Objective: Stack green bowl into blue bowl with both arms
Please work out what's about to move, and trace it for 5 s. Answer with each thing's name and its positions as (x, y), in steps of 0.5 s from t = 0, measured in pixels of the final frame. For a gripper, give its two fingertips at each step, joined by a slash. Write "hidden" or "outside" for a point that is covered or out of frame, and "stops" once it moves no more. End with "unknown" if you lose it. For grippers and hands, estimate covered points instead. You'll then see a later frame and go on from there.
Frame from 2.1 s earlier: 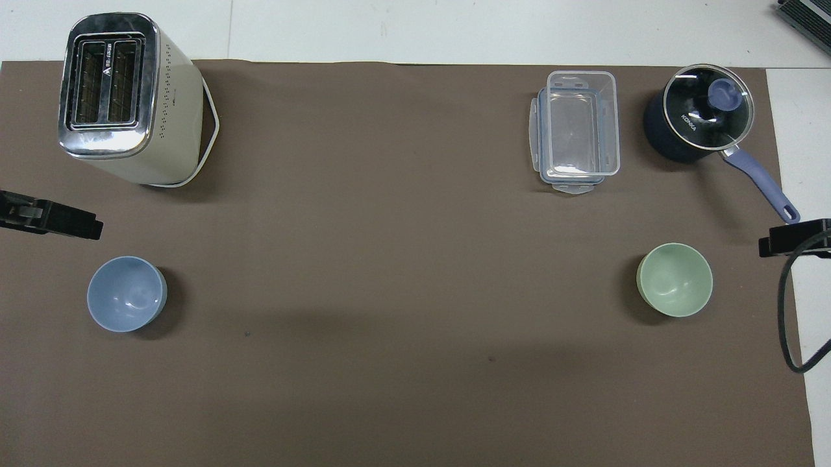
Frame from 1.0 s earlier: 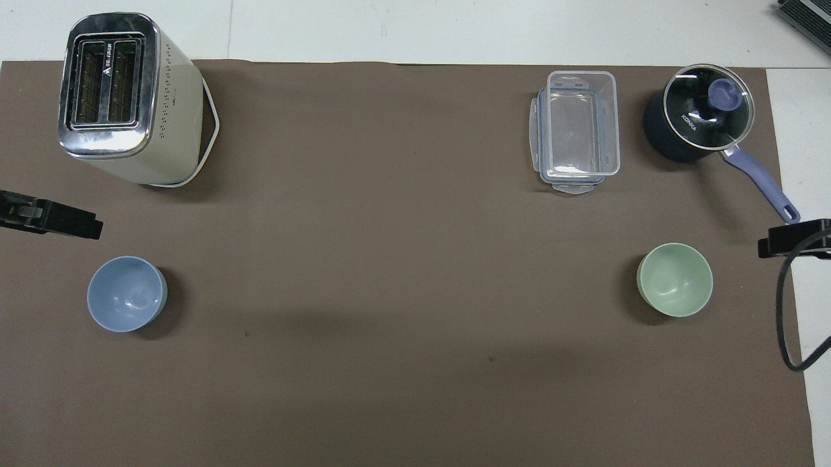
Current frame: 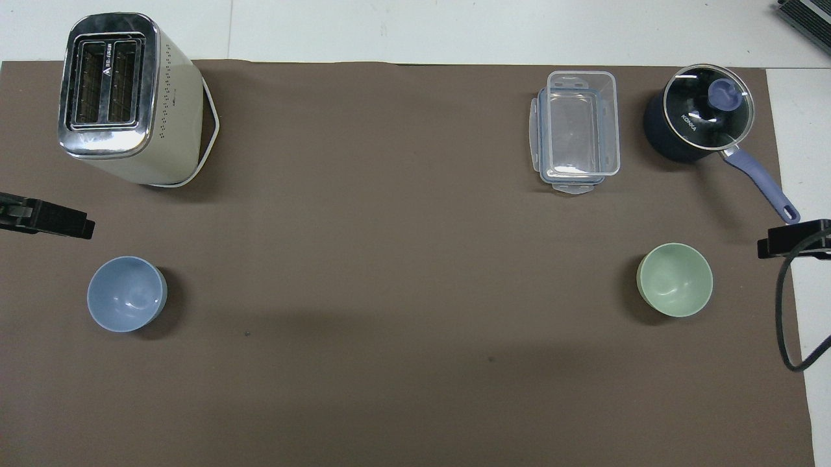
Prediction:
blue bowl: (127, 294) (127, 294) (127, 294) (127, 294) (127, 294) (127, 294) (127, 294) (124, 288) (147, 286) (205, 277) (272, 263)
robot's left gripper: (84, 228)/(13, 218) (76, 230)/(8, 223) (57, 243)/outside (60, 262)/(11, 251) (67, 282)/(30, 273) (100, 283)/(68, 276) (106, 286)/(89, 282) (96, 281)/(94, 281) (108, 277)/(106, 277) (174, 268)/(172, 268) (239, 260)/(237, 260)

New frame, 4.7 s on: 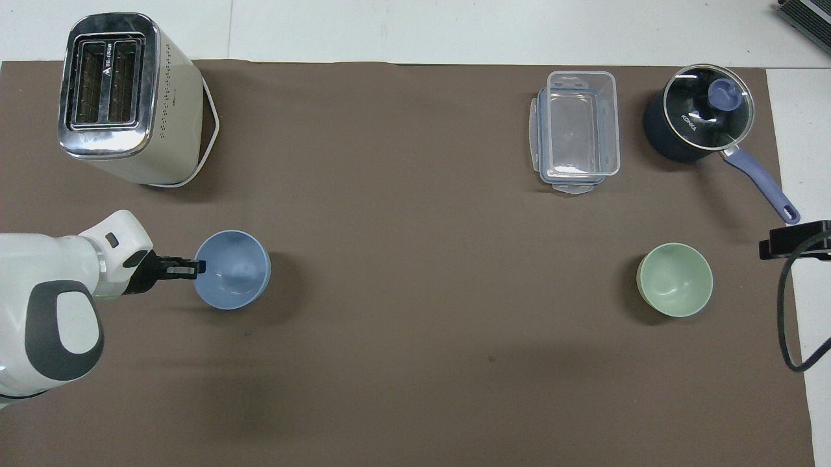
blue bowl: (232, 270) (298, 258) (369, 265) (388, 274) stops
robot's left gripper: (202, 264)/(200, 263) (268, 256)/(266, 256) (337, 263)/(335, 264) (357, 271)/(355, 271) (363, 270)/(347, 270) (315, 248)/(266, 246) (183, 236)/(125, 227) (92, 214)/(19, 202) (91, 205)/(18, 192) (90, 224)/(17, 211) (87, 227)/(14, 217)
robot's right gripper: outside/(767, 249) outside/(767, 249) outside/(768, 250) outside/(769, 250) outside/(770, 250) (810, 249)/(740, 246) (752, 247)/(698, 248) (729, 266)/(682, 269) (724, 273)/(679, 277) (704, 276)/(688, 277) (710, 264)/(707, 265)

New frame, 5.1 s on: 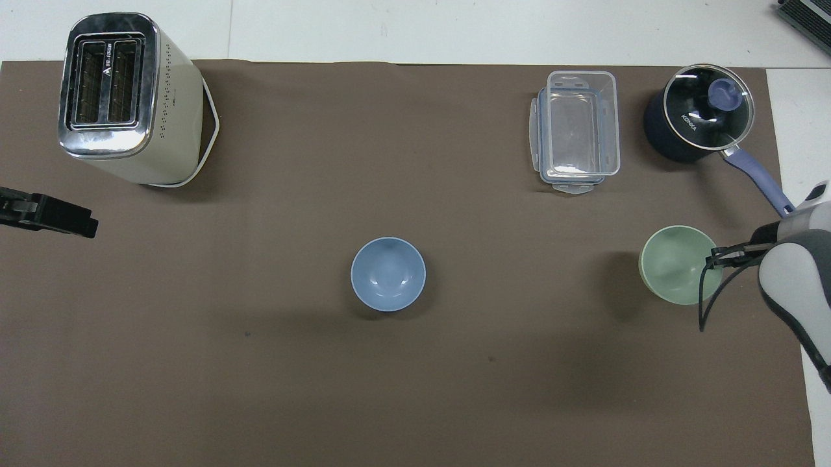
green bowl: (679, 265) (654, 239) (566, 230) (460, 241) (398, 256) (383, 269) stops
robot's right gripper: (712, 262)/(710, 262) (703, 230)/(700, 231) (606, 229)/(603, 229) (488, 244)/(486, 244) (439, 262)/(436, 262) (421, 273)/(418, 273) stops

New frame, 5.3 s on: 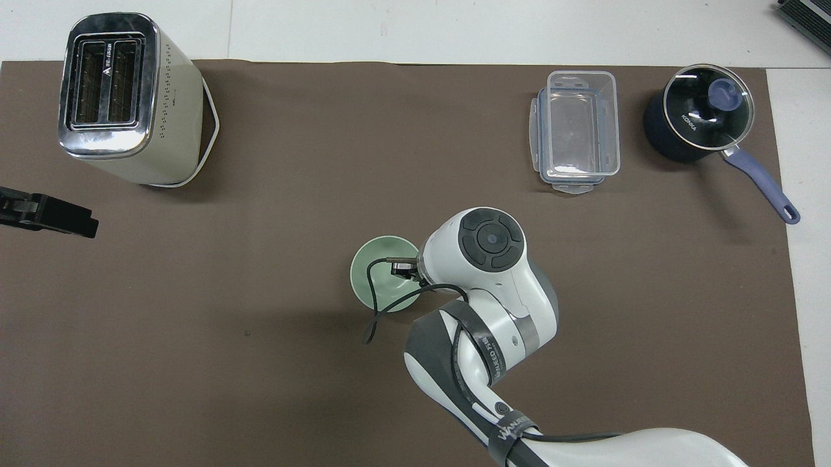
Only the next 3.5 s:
robot's right gripper: (425, 277)/(416, 276) (440, 266)/(411, 263) (524, 221)/(471, 210) (606, 220)/(544, 202) (697, 235)/(625, 219) (828, 241)/(752, 229) (822, 251)/(746, 240) (824, 254)/(746, 245)

